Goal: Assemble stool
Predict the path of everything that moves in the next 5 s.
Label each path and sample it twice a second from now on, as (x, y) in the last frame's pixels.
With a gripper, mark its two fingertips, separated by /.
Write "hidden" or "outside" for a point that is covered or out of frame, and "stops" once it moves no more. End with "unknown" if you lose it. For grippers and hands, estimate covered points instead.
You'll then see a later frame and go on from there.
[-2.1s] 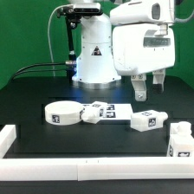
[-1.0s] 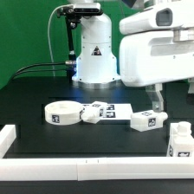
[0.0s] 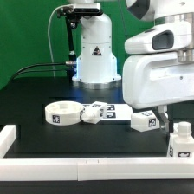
white stool leg: (182, 146) (182, 146) (177, 142) (168, 135) (155, 124) (135, 122) (103, 116) (50, 112) (61, 112) (65, 109) (48, 115)
gripper: (172, 131)/outside (167, 137)/outside (173, 144)/outside (165, 136)/(183, 133) (152, 121)/(169, 119) (120, 113)/(136, 111) (88, 112)/(105, 111) (41, 105)/(58, 105) (50, 105)/(67, 103) (55, 107)/(70, 103) (31, 115)/(47, 111)

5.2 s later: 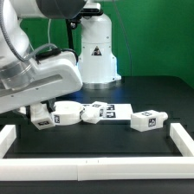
white stool leg: (42, 117) (49, 128) (55, 136) (57, 137) stops
round white stool seat: (65, 113) (65, 113) (65, 113) (65, 113) (65, 113) (65, 113) (65, 113) (64, 113) (62, 111) (63, 107) (89, 104)
gripper: (32, 116)/(48, 111) (25, 120)/(41, 116) (21, 122)/(50, 114) (32, 108)/(63, 100) (26, 110)/(56, 100) (23, 104)/(52, 95) (21, 106)/(48, 101) (29, 116)/(53, 111) (32, 119)/(50, 115) (40, 111)/(41, 111) (63, 103)/(64, 103)

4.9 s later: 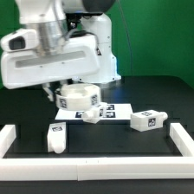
round white stool seat: (79, 97) (116, 122) (131, 134) (152, 146) (158, 150) stops
gripper: (53, 99)/(54, 99) (99, 127)/(100, 127) (101, 130)/(102, 130) (125, 148)/(127, 148) (131, 153)/(135, 152) (116, 128)/(146, 127) (116, 124)/(148, 129) (127, 111)/(150, 119) (122, 112)/(140, 119) (118, 112)/(133, 120) (121, 117)/(139, 121)

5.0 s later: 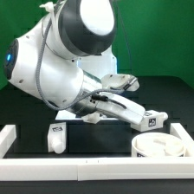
white stool leg: (148, 120) (146, 119) (143, 115) (140, 112) (136, 107) (137, 99) (145, 95) (149, 110) (149, 122) (151, 127) (154, 131)
gripper: (121, 117)/(139, 121) (133, 115)/(151, 120) (139, 117)/(150, 121) (131, 108)/(141, 109) (130, 105)/(142, 105) (127, 85)/(143, 83) (138, 87)/(156, 85) (139, 97)/(157, 94) (139, 113)/(158, 111) (144, 117)/(163, 115) (148, 123)/(166, 121)

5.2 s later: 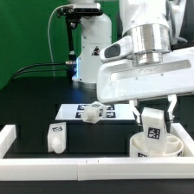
round white stool seat: (156, 149) (154, 149) (154, 149) (154, 149) (154, 149) (154, 149) (150, 148) (151, 149) (157, 149) (159, 147) (159, 146)
white stool leg: (155, 133) (151, 134) (151, 134) (151, 134) (151, 134) (151, 134) (150, 133) (151, 134) (154, 134) (162, 134) (169, 134)
gripper: (147, 124)/(165, 122) (140, 125)/(168, 122) (127, 120)/(164, 117) (130, 119)/(168, 115) (134, 116)/(166, 108) (139, 122)/(158, 112) (152, 138)/(159, 125) (151, 135)/(159, 129) (148, 134)/(165, 131) (151, 133)/(171, 132) (154, 131)/(172, 134)

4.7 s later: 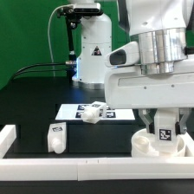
round white stool seat: (159, 145) (159, 147) stops
white stool leg: (166, 133) (170, 135) (175, 136) (176, 137) (176, 136) (176, 136) (176, 136) (176, 136) (176, 137) (176, 138) (171, 137)
gripper: (157, 133)/(176, 134) (155, 130)/(170, 133) (173, 130)/(175, 135) (163, 124)/(174, 132) (154, 119)/(184, 123) (160, 115)/outside (160, 119)/outside (161, 132)/(183, 119) (165, 131)/(177, 124) (167, 128)/(186, 126) (163, 126)/(183, 129)

